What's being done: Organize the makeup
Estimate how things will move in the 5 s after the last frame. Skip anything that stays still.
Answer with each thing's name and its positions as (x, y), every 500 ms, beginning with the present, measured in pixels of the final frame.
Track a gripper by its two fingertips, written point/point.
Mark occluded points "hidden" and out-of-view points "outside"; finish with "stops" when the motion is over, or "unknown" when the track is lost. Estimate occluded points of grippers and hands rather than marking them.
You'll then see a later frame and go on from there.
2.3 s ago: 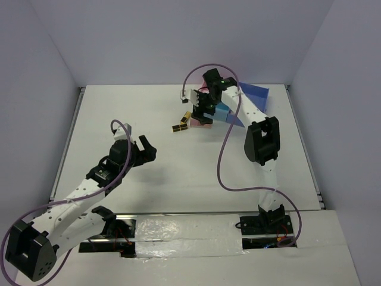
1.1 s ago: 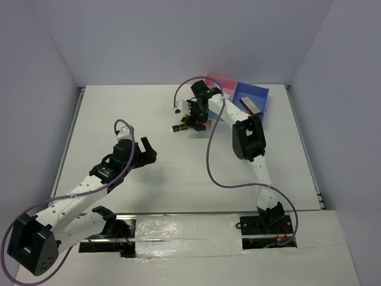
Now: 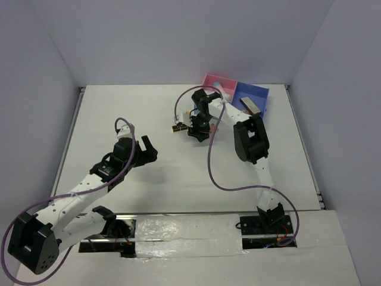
pink makeup palette: (205, 127) (209, 130) (209, 132) (208, 133) (204, 131) (201, 125) (233, 96) (250, 94) (245, 107) stops
robot's left gripper: (138, 155)/(156, 151) (139, 155)/(156, 151) (139, 155)/(157, 151) (139, 155)/(157, 151) (140, 155)/(157, 151) (140, 156)/(157, 152) (141, 157)/(158, 153) (141, 157)/(158, 153) (142, 158)/(159, 153) (163, 144)/(163, 144) (178, 117)/(184, 118)
robot's right gripper: (200, 141)/(199, 133) (199, 142)/(198, 131) (205, 143)/(201, 130) (211, 140)/(208, 131) (208, 148)/(206, 140) (199, 130)/(200, 122) (232, 97)/(239, 92) (245, 95)/(254, 95) (241, 102)/(254, 104) (238, 96)/(253, 93) (235, 113)/(237, 111)

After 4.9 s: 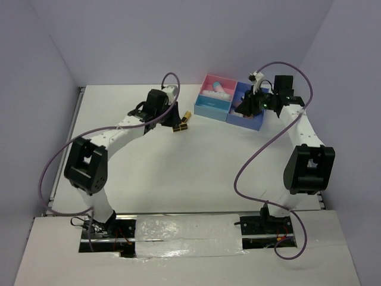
black and gold lipstick: (186, 117) (186, 117) (186, 117) (185, 117) (184, 118) (182, 112) (190, 107) (201, 104) (212, 103) (211, 98) hidden
robot's left gripper: (177, 121)/(181, 122) (179, 115)/(189, 117) (178, 115)/(190, 117) (181, 116)/(189, 117) (182, 116)/(186, 117) (177, 111)/(181, 111) (190, 107)/(193, 107) (200, 96)/(204, 97) (211, 99)/(214, 103) (211, 93)/(214, 97) (209, 94)/(214, 100)
robot's right gripper: (235, 110)/(238, 108) (233, 118)/(236, 115) (232, 119)/(236, 117) (232, 120)/(235, 117) (232, 120)/(236, 117) (233, 119)/(236, 116) (232, 120)/(236, 117) (233, 121)/(237, 118) (236, 120)/(240, 118) stops

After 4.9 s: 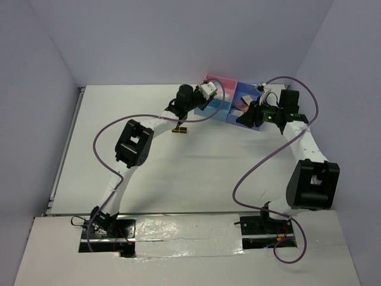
black and gold lipstick: (179, 130) (179, 130) (179, 130) (179, 130) (179, 130) (179, 130) (179, 130) (180, 134) (190, 114) (204, 106) (216, 106)
robot's left gripper: (210, 94)/(213, 98) (209, 94)/(215, 102) (194, 89)/(194, 89) (145, 117)/(162, 120) (132, 143)/(150, 142) (128, 153)/(145, 149) (128, 156)/(145, 151) (130, 155)/(146, 151) (133, 155)/(149, 151) stops
robot's right gripper: (236, 120)/(240, 117) (236, 120)/(241, 117) (227, 119)/(236, 105) (194, 114)/(200, 99) (179, 126)/(187, 113) (180, 133)/(185, 120) (182, 137)/(184, 128) (183, 136)/(184, 132) (191, 115)/(192, 111) (214, 102)/(216, 98) (216, 109)/(219, 103)

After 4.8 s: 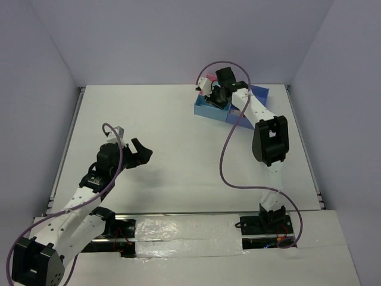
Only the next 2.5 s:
robot's left gripper: (135, 154)/(151, 151) (137, 154)/(153, 151) (143, 144)/(158, 143) (144, 135)/(160, 135) (143, 136)/(159, 136) (141, 134)/(157, 135)
robot's right gripper: (216, 106)/(218, 102) (214, 112)/(222, 97) (223, 101)/(239, 85) (235, 109)/(254, 98) (240, 115)/(261, 109) (243, 115)/(264, 111)

